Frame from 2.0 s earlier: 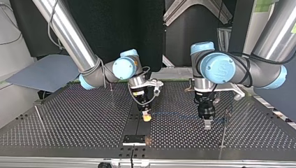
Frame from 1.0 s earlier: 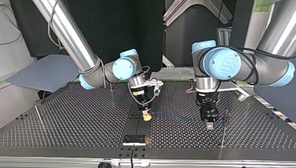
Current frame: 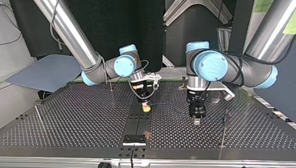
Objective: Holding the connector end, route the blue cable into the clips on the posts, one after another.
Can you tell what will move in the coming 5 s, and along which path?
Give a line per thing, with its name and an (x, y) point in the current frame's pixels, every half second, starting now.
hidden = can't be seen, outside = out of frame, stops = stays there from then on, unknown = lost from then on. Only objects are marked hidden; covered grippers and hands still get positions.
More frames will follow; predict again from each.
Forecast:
blue cable: (215, 118) (211, 115) (206, 113) (203, 110) (200, 108) (198, 106) (196, 104) (194, 102) (192, 100) (189, 97) (186, 94)
robot's left gripper: (196, 122) (184, 112) (177, 105) (172, 104) (168, 99) (161, 95) (157, 89) (154, 85) (152, 81) (150, 77) (149, 73)
robot's right gripper: (147, 105) (147, 100) (146, 96) (145, 91) (141, 88) (139, 87) (140, 85) (138, 82) (137, 77) (135, 72) (131, 70)

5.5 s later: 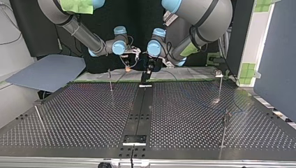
blue cable: (183, 92) (181, 88) (178, 84) (175, 81) (173, 81) (171, 81) (168, 81) (168, 80) (167, 79) stops
robot's left gripper: (148, 71) (146, 70) (144, 67) (143, 60) (136, 60) (136, 60) (133, 61) (134, 63) (134, 61) (131, 63) (129, 62)
robot's right gripper: (129, 67) (123, 65) (119, 64) (115, 59) (110, 59) (104, 59) (96, 63) (98, 65) (98, 65) (97, 65) (94, 68)

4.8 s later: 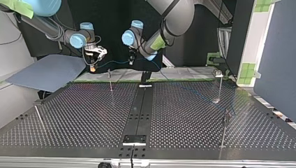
blue cable: (166, 78) (166, 78) (164, 79) (162, 80) (161, 81) (161, 82) (161, 83) (161, 85) (160, 87) stops
robot's left gripper: (130, 63) (129, 61) (126, 65) (125, 68) (125, 68) (126, 69) (126, 70) (126, 72) (127, 73) (126, 74) (126, 76)
robot's right gripper: (94, 67) (94, 68) (89, 69) (87, 72) (86, 73) (85, 74) (85, 74) (86, 73) (83, 76) (81, 78) (80, 79)

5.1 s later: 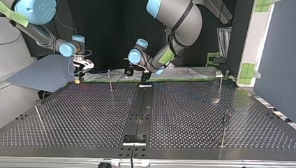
robot's left gripper: (126, 76) (129, 80) (133, 81) (134, 82) (138, 83) (139, 83) (136, 82) (129, 77) (123, 68) (112, 62) (105, 60)
robot's right gripper: (80, 80) (78, 81) (78, 77) (75, 77) (74, 79) (73, 80) (76, 79) (79, 79) stops

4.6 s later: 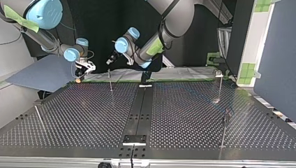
robot's left gripper: (109, 60) (105, 61) (106, 65) (109, 66) (110, 66) (112, 66) (113, 66) (113, 66) (111, 61) (105, 59) (113, 66)

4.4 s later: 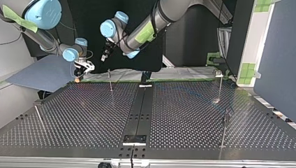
robot's left gripper: (104, 57) (111, 67) (117, 61) (119, 58) (121, 55) (125, 56) (136, 56) (148, 55) (156, 53) stops

